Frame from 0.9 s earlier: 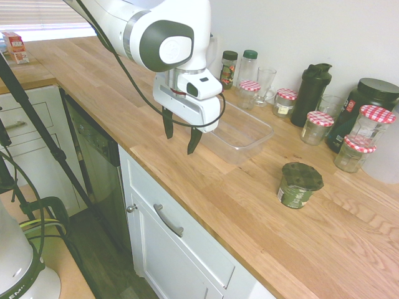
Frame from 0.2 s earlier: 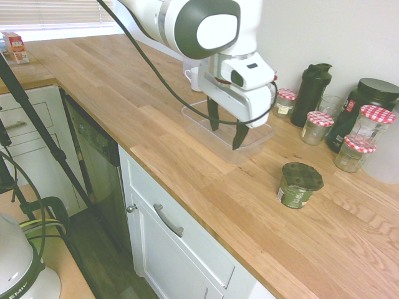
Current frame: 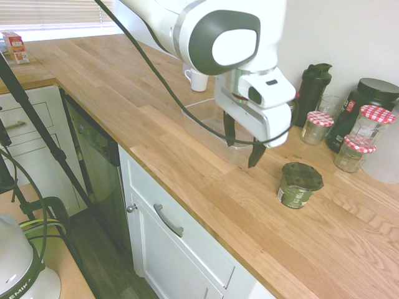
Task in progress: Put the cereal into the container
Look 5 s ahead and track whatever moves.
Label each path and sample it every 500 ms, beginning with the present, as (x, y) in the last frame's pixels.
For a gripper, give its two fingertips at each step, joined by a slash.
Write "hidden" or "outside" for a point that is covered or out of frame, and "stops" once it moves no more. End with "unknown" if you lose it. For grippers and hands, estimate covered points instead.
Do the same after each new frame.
green cereal cup: (299, 185) (299, 185) (299, 185) (300, 185) (295, 164) (281, 112) (261, 93) (235, 105) (225, 112) (227, 115) (227, 118)
gripper: (252, 164)/(232, 144) (274, 202)/(256, 178) (291, 203)/(276, 180) (302, 205)/(287, 182) (306, 200)/(291, 177) (303, 123)/(288, 108) (245, 95)/(232, 86) (231, 116)/(218, 107) (234, 123)/(222, 115) (233, 124)/(221, 115) (231, 132)/(218, 122)

